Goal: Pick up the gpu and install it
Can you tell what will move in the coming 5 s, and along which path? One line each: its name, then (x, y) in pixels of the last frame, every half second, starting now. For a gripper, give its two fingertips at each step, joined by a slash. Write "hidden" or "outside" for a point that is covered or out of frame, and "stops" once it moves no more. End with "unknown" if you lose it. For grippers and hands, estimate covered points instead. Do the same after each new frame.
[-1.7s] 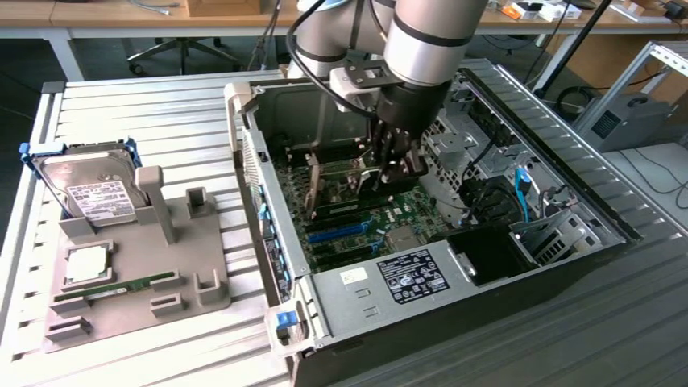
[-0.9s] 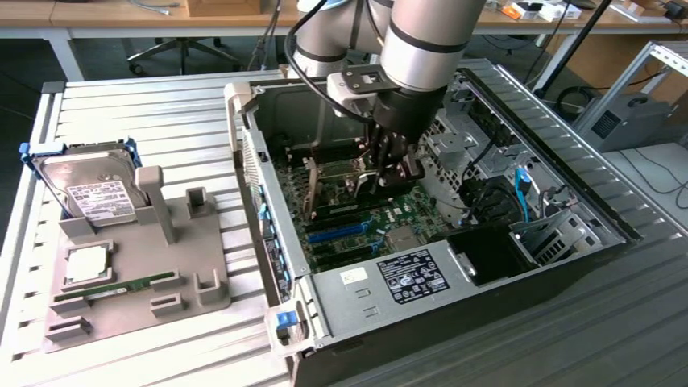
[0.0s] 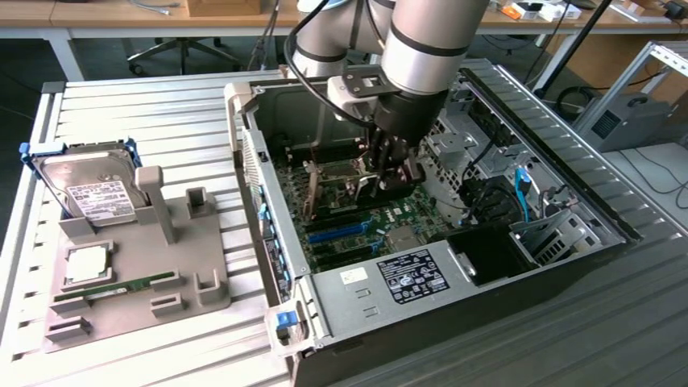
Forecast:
graphics card: (361, 190) (354, 198) (350, 202) (349, 203) (348, 204) (347, 205) stops
gripper: (374, 180)/(379, 190) (366, 188)/(371, 198) (364, 191)/(369, 201) (364, 192)/(368, 201) (362, 193)/(367, 203) stops

